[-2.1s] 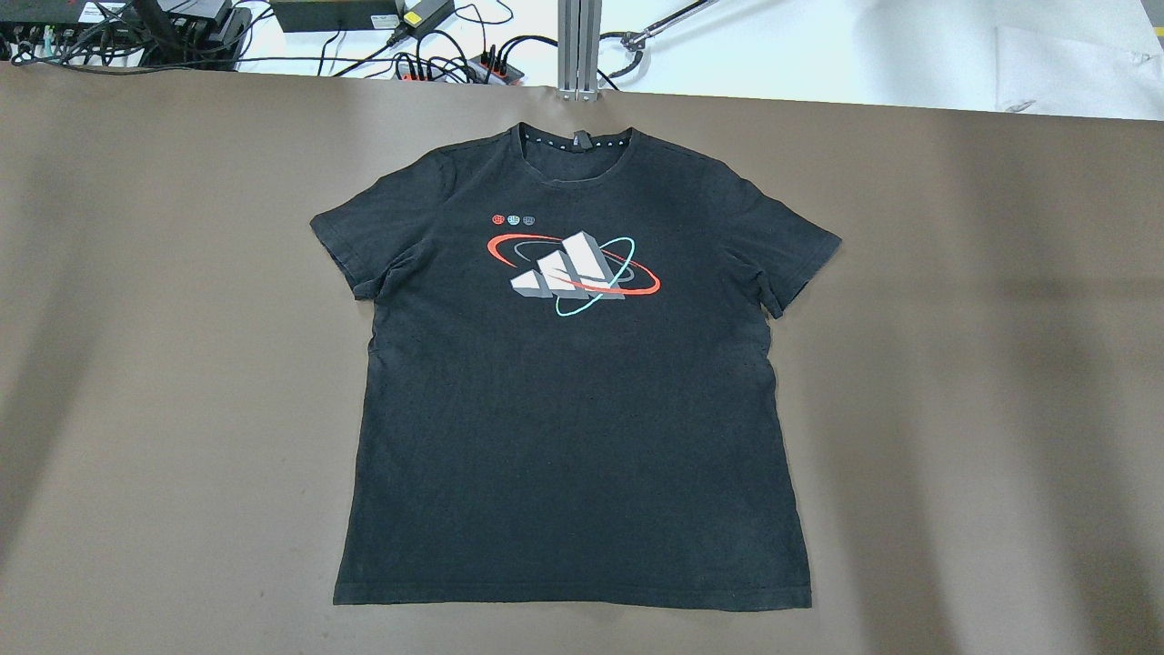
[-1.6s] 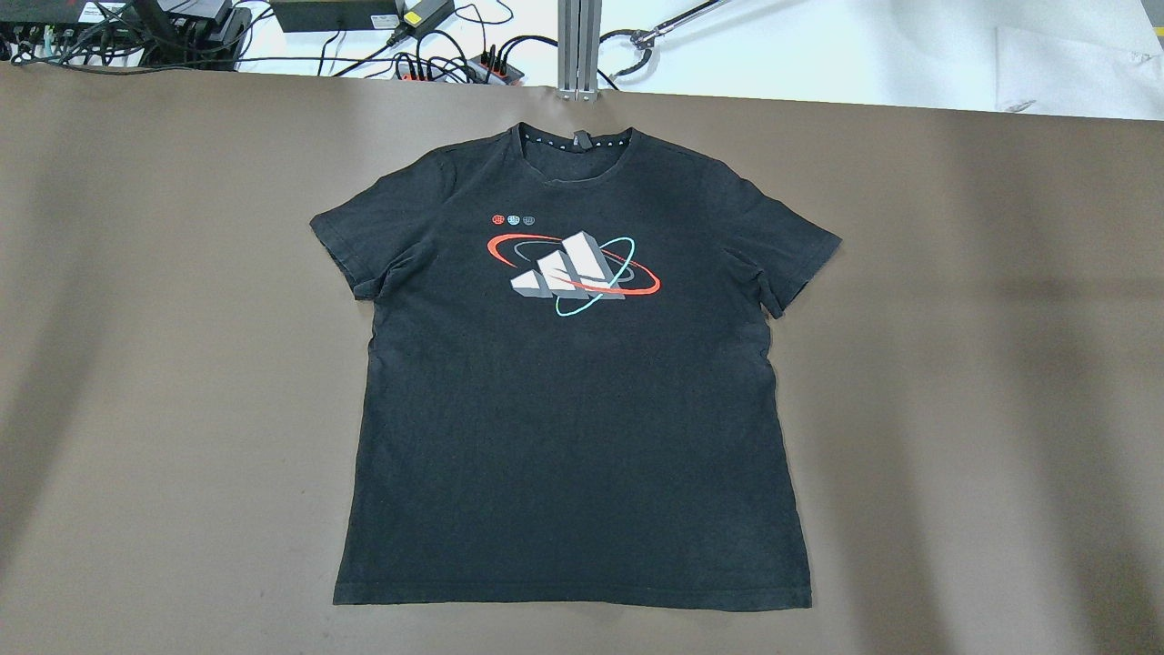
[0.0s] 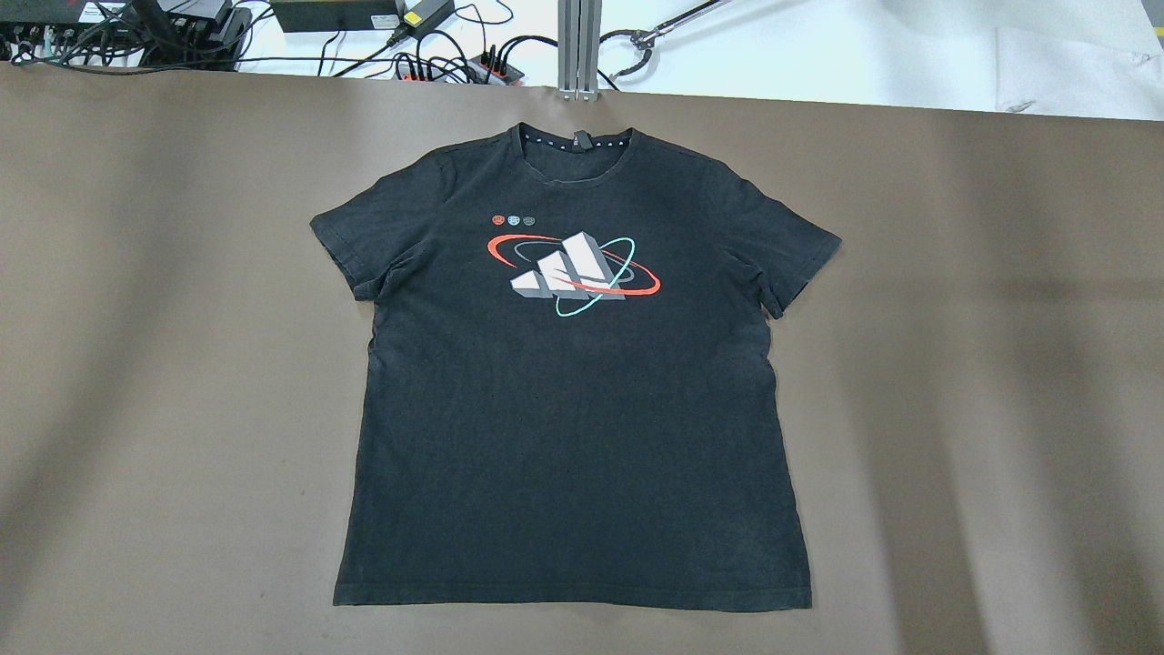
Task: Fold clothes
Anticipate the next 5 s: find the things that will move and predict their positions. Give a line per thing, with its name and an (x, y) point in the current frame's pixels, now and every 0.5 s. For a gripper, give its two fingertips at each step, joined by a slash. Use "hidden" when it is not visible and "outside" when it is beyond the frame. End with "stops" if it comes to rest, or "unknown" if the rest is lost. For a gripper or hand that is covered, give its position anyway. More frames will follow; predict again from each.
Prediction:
robot's left gripper: outside (14, 50)/(82, 85) (192, 122)/(247, 142) (277, 185)/(327, 194) (298, 210)/(343, 218) (316, 215)/(337, 219) (331, 207)/(332, 207) (372, 145)/(373, 145) (449, 148)/(450, 148) (498, 190)/(499, 190) (520, 178)/(521, 178)
robot's right gripper: outside (1090, 224)/(1162, 197) (916, 227)/(979, 215) (875, 235)/(936, 226) (872, 236)/(933, 227) stops

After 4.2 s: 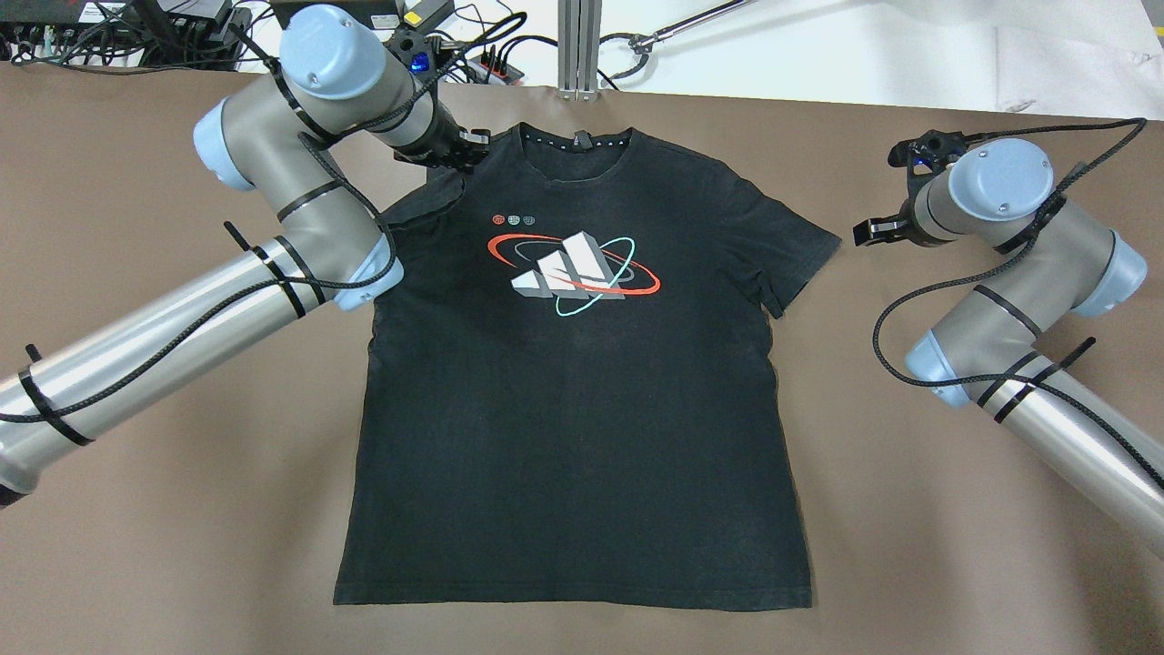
robot's left gripper: (472, 171)/(473, 171) (511, 187)/(512, 187) (518, 178)/(519, 178) (506, 182)/(529, 178) (489, 181)/(546, 172) (489, 184)/(546, 175) (492, 188)/(549, 180) (494, 188)/(551, 179) (480, 171)/(538, 165) (447, 162)/(504, 160) (440, 162)/(497, 160)
robot's right gripper: (870, 239)/(930, 231) (869, 243)/(930, 234) (868, 244)/(929, 235) (868, 244)/(928, 235) (846, 245)/(902, 247) (812, 237)/(862, 244) (821, 238)/(837, 240) (823, 234)/(824, 234) (776, 193)/(777, 193) (685, 168)/(685, 168) (616, 205)/(617, 206)

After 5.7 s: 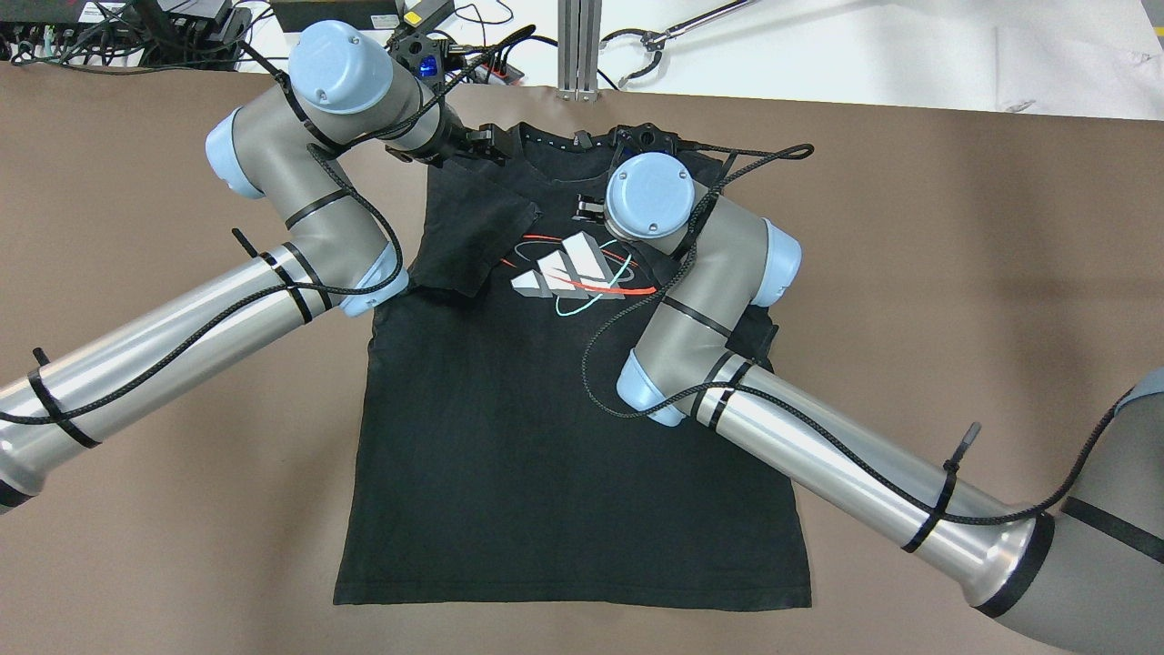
robot's left gripper: (446, 162)/(503, 160) (443, 209)/(500, 196) (409, 346)/(464, 324) (355, 503)/(410, 477) (293, 589)/(353, 568) (311, 595)/(368, 576) (328, 592)/(372, 578) (341, 590)/(373, 579) (357, 583)/(359, 582) stops
robot's right gripper: (598, 216)/(654, 225) (647, 262)/(706, 272) (709, 355)/(768, 378) (756, 462)/(808, 497) (787, 518)/(837, 553) (787, 520)/(837, 554) (787, 520)/(836, 554) (787, 520)/(837, 554) (790, 525)/(840, 559) (791, 556)/(839, 584) (789, 576)/(820, 593)

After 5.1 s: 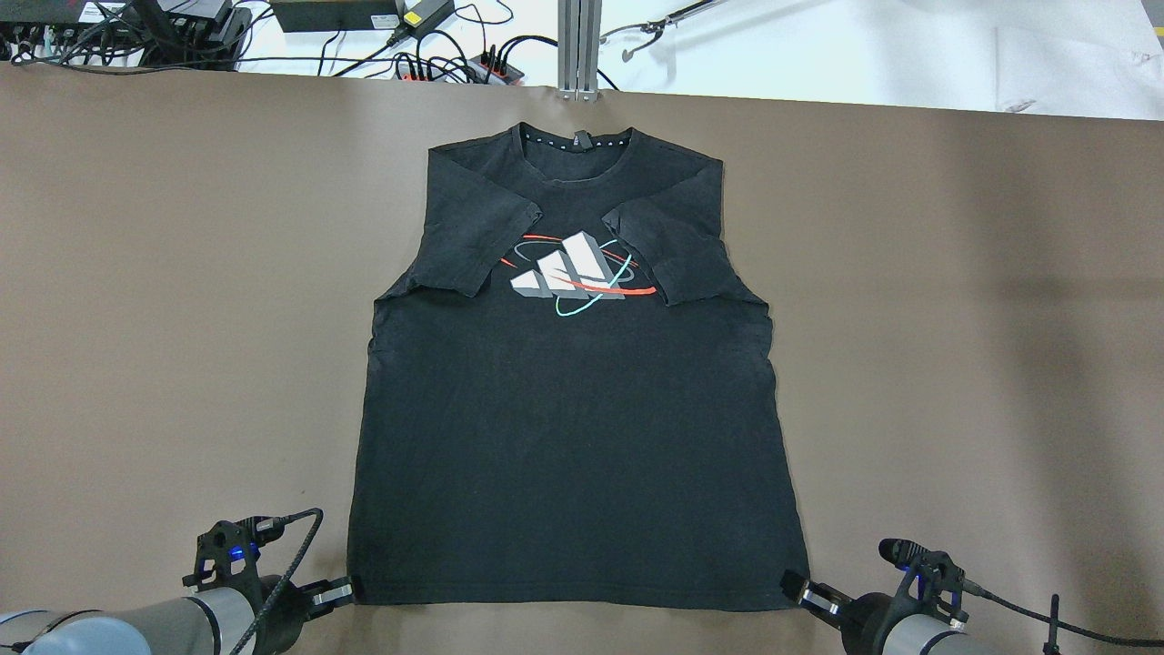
black printed t-shirt: (573, 382) (573, 382) (573, 378) (574, 368) (579, 423) (585, 479) (589, 488) (592, 452) (591, 429) (593, 409) (593, 401)
robot's left gripper: (360, 584)/(362, 584) (368, 584)/(370, 583) (370, 556)/(372, 555) (395, 443)/(398, 443) (383, 519)/(385, 519) outside (367, 528)/(369, 527) (347, 384)/(349, 384) (388, 302)/(390, 301) (411, 237)/(413, 236) (418, 229)/(420, 229)
robot's right gripper: (785, 577)/(816, 594) (780, 582)/(781, 582) (776, 562)/(777, 563) (789, 474)/(791, 475) (813, 646)/(815, 646) outside (847, 638)/(848, 638) (896, 505)/(898, 506) (869, 433)/(870, 433) (855, 384)/(857, 384) (835, 360)/(836, 361)

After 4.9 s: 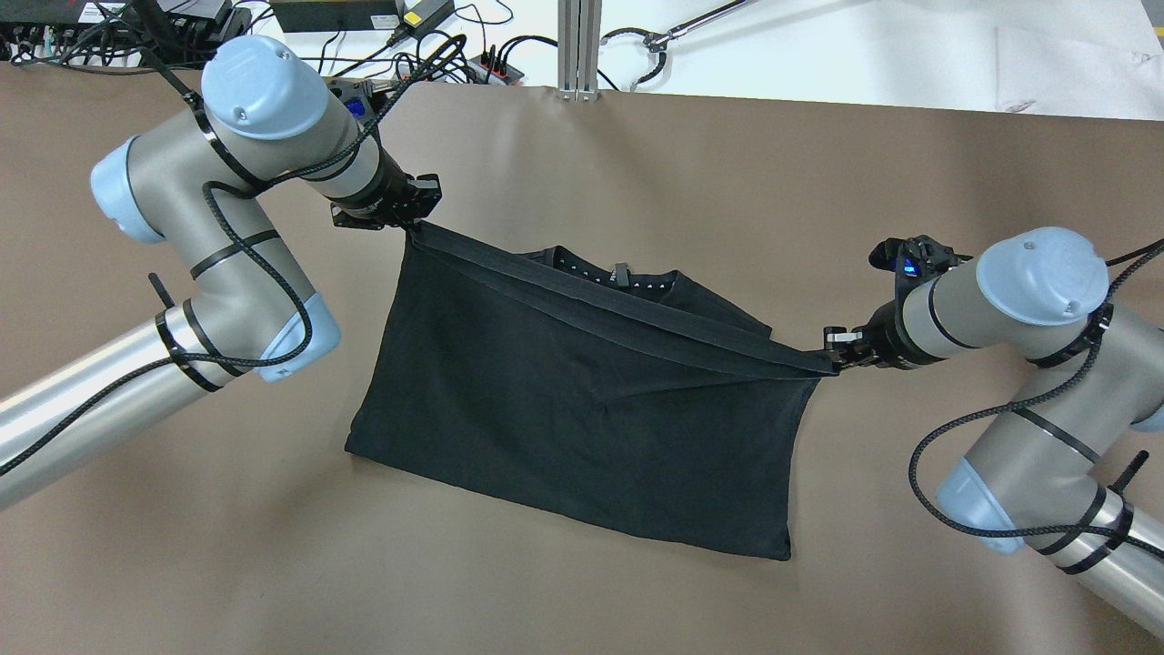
black printed t-shirt: (593, 400) (593, 402) (593, 403) (593, 404) (593, 404) (593, 404) (593, 404) (593, 402) (590, 381) (589, 351) (601, 330)
robot's left gripper: (415, 227)/(417, 226) (421, 235)/(426, 234) (377, 237)/(431, 233) (338, 344)/(396, 347) (335, 420)/(387, 429) (356, 435)/(380, 440) (367, 438)/(369, 438) (369, 429)/(371, 429) (367, 360)/(368, 360) (397, 259)/(398, 259) (456, 183)/(458, 184)
robot's right gripper: (836, 363)/(838, 363) (817, 349)/(823, 350) (783, 333)/(840, 340) stops

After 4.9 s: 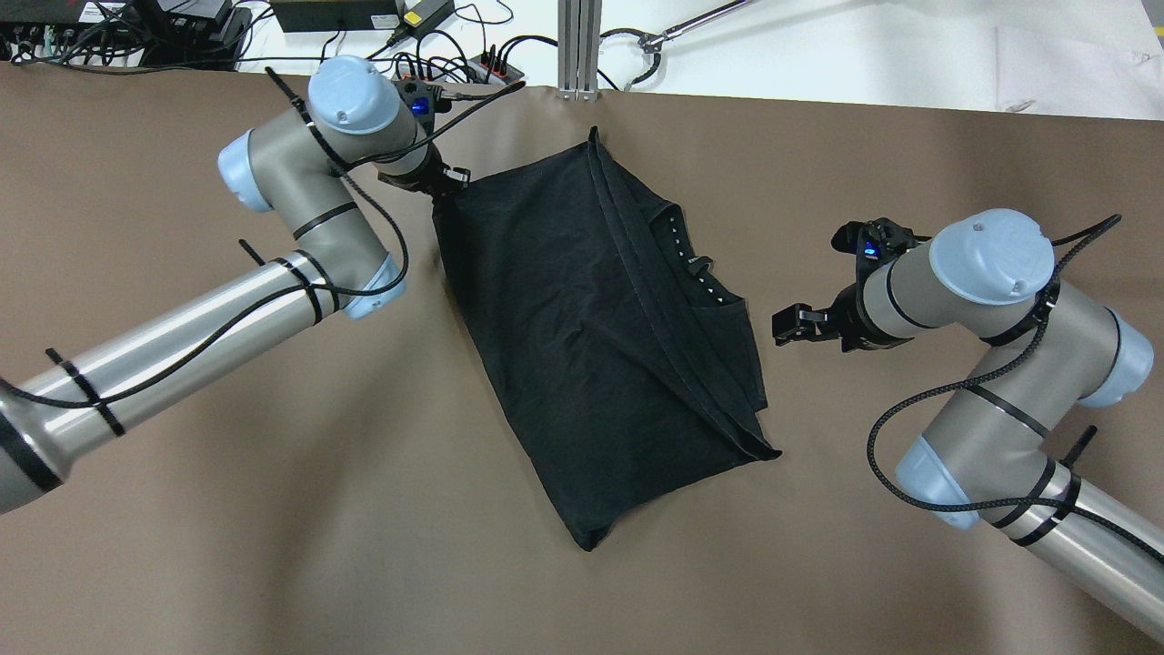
black printed t-shirt: (598, 333) (607, 320) (605, 317) (604, 319) (602, 320) (602, 320) (602, 325) (608, 339) (616, 353) stops
robot's left gripper: (442, 197)/(444, 198) (483, 157)/(485, 157) (477, 132)/(486, 134) (421, 102)/(471, 108) (418, 112)/(474, 120) (414, 121)/(469, 128) (420, 136)/(475, 144) (423, 140)/(478, 148) stops
robot's right gripper: (780, 339)/(840, 346) (777, 338)/(838, 344) (776, 340)/(836, 346) (778, 344)/(835, 356) (745, 366)/(789, 388) (736, 372)/(762, 388) (743, 386)/(744, 387) (730, 424)/(732, 425) (740, 441)/(750, 446) (708, 409)/(760, 425) (686, 414)/(747, 412)

